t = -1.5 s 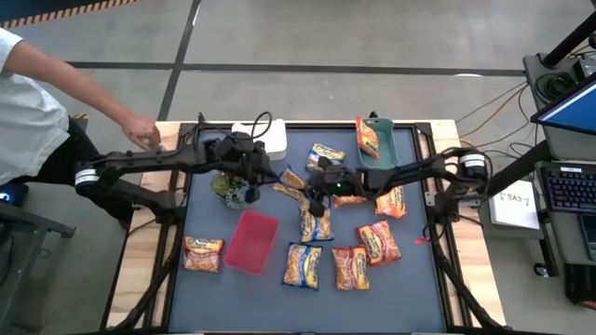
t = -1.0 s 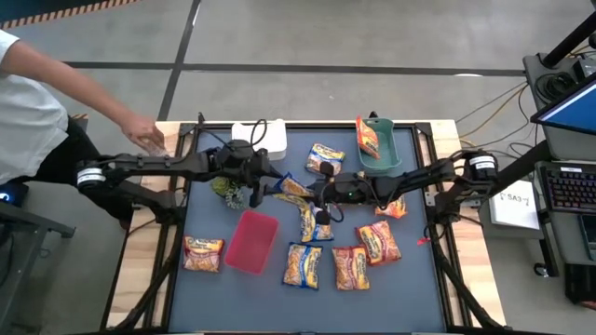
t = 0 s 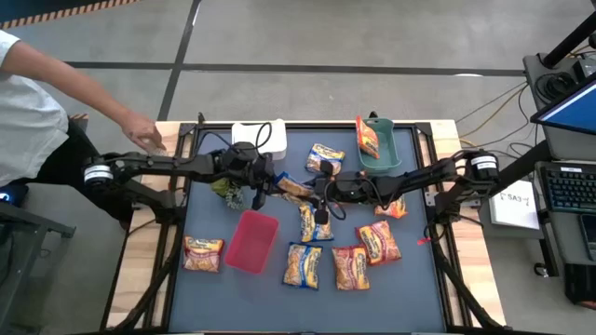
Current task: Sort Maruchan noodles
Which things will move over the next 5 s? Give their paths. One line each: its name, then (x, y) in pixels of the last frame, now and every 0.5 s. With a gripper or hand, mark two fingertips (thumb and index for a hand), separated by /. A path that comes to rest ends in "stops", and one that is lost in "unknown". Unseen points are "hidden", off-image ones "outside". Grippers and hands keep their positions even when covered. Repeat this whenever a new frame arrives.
blue ramen packet: (293, 188) (276, 200) (259, 211) (255, 218) (258, 221) (260, 223) (261, 223) (262, 221) stops
robot's left gripper: (287, 188)/(287, 191) (275, 190)/(275, 193) (246, 206)/(245, 209) (246, 214)/(245, 216) (249, 215)/(247, 218) (250, 218)/(249, 220) (254, 217)/(252, 221) (257, 204)/(254, 211) (253, 201)/(251, 209) (271, 195)/(270, 203) (275, 177)/(275, 185)
robot's right gripper: (297, 196)/(298, 187) (308, 197)/(310, 181) (311, 197)/(313, 181) (311, 197)/(313, 181) (311, 197)/(313, 182) (311, 197)/(313, 182) (311, 197)/(313, 181) (311, 197)/(313, 181) (311, 197)/(313, 181) (310, 191)/(313, 179) (315, 183)/(318, 176)

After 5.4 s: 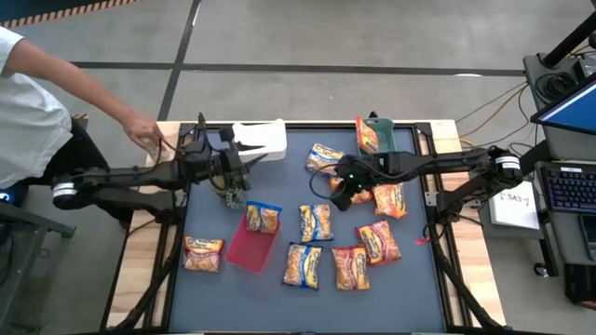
red ramen packet: (378, 242) (378, 242) (378, 242) (378, 242) (378, 242) (376, 242) (370, 238) (365, 231) stops
robot's left gripper: (266, 147)/(267, 153) (270, 150)/(271, 156) (270, 150)/(271, 156) (269, 151)/(271, 156) (269, 151)/(271, 156) (269, 151)/(271, 156) (270, 149)/(271, 155) (272, 152)/(273, 158) (305, 181)/(305, 187) (343, 207)/(342, 212) (352, 220)/(351, 225)
robot's right gripper: (336, 190)/(338, 187) (344, 186)/(346, 185) (325, 181)/(329, 177) (360, 207)/(366, 202) (380, 239)/(387, 235) (386, 240)/(391, 236) (378, 234)/(378, 234) (366, 228)/(366, 228) (375, 232)/(375, 232) (386, 251)/(386, 251) (390, 251)/(390, 251)

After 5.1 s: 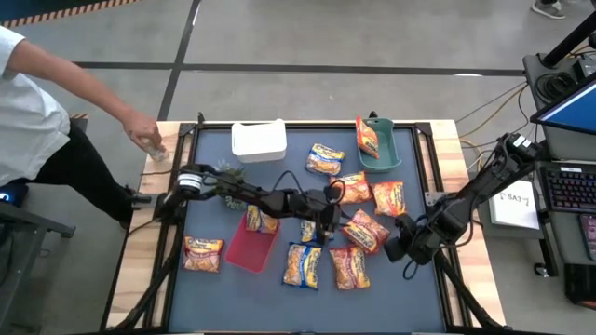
red ramen packet: (365, 231) (365, 229) (365, 228) (365, 227) (363, 225) (363, 225) (362, 224) (358, 222) (354, 220) (345, 206) (329, 173)
robot's left gripper: (352, 220)/(351, 225) (348, 223)/(347, 228) (349, 224)/(348, 229) (347, 226)/(347, 230) (347, 226)/(346, 230) (347, 226)/(346, 230) (347, 226)/(346, 230) (345, 224)/(344, 229) (336, 206)/(335, 211) (309, 177)/(309, 182) (283, 161)/(284, 166)
robot's right gripper: (389, 251)/(389, 251) (377, 257)/(383, 255) (375, 250)/(387, 248) (369, 237)/(377, 236) (366, 238)/(374, 233) (367, 236)/(371, 233) (368, 235)/(370, 234) (369, 234)/(369, 234) (364, 234)/(364, 234) (352, 220)/(352, 220) (337, 181)/(337, 181)

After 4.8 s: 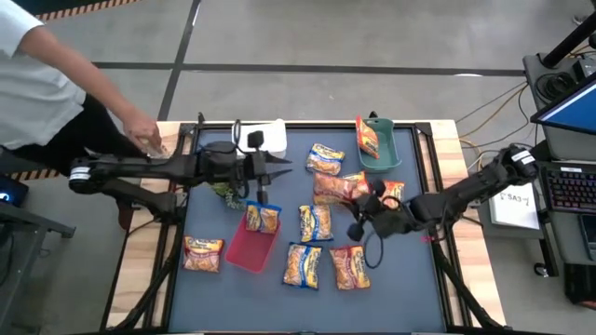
red ramen packet: (336, 190) (319, 148) (299, 131) (282, 123) (276, 127) (280, 130) (279, 131) stops
human hand: (144, 151)/(161, 152) (143, 151)/(158, 153) (145, 152)/(162, 152) (147, 151)/(164, 151) (145, 149)/(162, 148) (143, 149)/(160, 146) (141, 149)/(158, 145) (132, 149)/(157, 145) (93, 147)/(117, 145) (63, 142)/(65, 137) (132, 140)/(155, 132)
robot's left gripper: (291, 163)/(292, 168) (272, 145)/(274, 151) (266, 144)/(268, 149) (253, 139)/(256, 144) (253, 141)/(255, 145) (253, 141)/(256, 146) (253, 141)/(256, 146) (255, 142)/(257, 147) (266, 142)/(268, 147) (265, 134)/(267, 138) (263, 137)/(263, 137)
robot's right gripper: (342, 201)/(342, 200) (323, 160)/(324, 159) (300, 141)/(300, 140) (294, 126)/(294, 126) (291, 130)/(291, 129) (289, 130)/(289, 130) (286, 132)/(290, 128) (295, 131)/(298, 127) (308, 157)/(309, 154) (320, 170)/(321, 167) (322, 172)/(323, 170)

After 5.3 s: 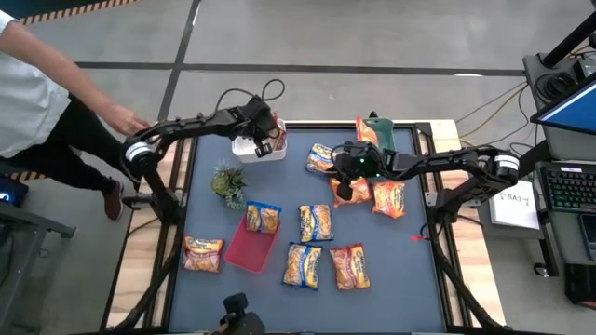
human hand: (133, 136)/(153, 128) (132, 136)/(152, 128) (132, 136)/(152, 130) (133, 139)/(151, 143) stops
robot's left gripper: (267, 134)/(267, 134) (270, 133)/(270, 133) (273, 149)/(273, 149) (285, 173)/(285, 173) (290, 181)/(290, 181) (281, 186)/(281, 186) (266, 173)/(266, 173) (268, 167)/(268, 167) stops
robot's right gripper: (325, 174)/(326, 171) (328, 177)/(329, 174) (325, 174)/(326, 172) (317, 178)/(318, 176) (312, 177)/(313, 175) (319, 182)/(320, 180) (322, 176)/(322, 176) (313, 169)/(313, 169) (313, 168)/(316, 164) (324, 181)/(327, 171) (322, 175)/(324, 165)

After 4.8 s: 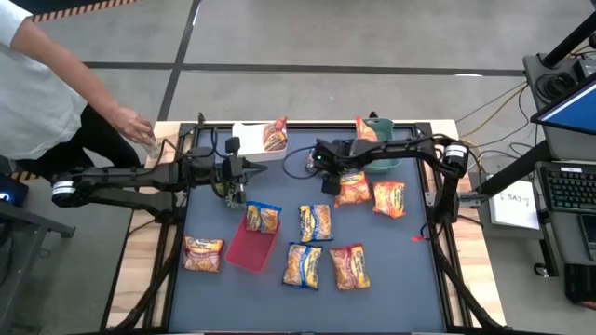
blue ramen packet: (325, 159) (325, 159) (325, 159) (319, 168) (315, 175) (315, 181) (314, 186) stops
robot's left gripper: (268, 167)/(268, 167) (268, 167)/(268, 167) (268, 167)/(268, 167) (268, 167)/(268, 167) (268, 166)/(268, 166) (269, 168)/(269, 168) (289, 166)/(289, 166) (308, 180)/(308, 180) (305, 180)/(305, 180) (304, 183)/(304, 183) (299, 187)/(299, 187)
robot's right gripper: (327, 177)/(329, 167) (323, 171)/(325, 161) (323, 170)/(325, 165) (321, 169)/(321, 169) (315, 191)/(315, 191) (316, 193)/(316, 193) (331, 190)/(331, 190) (332, 182)/(333, 181) (329, 187)/(336, 180) stops

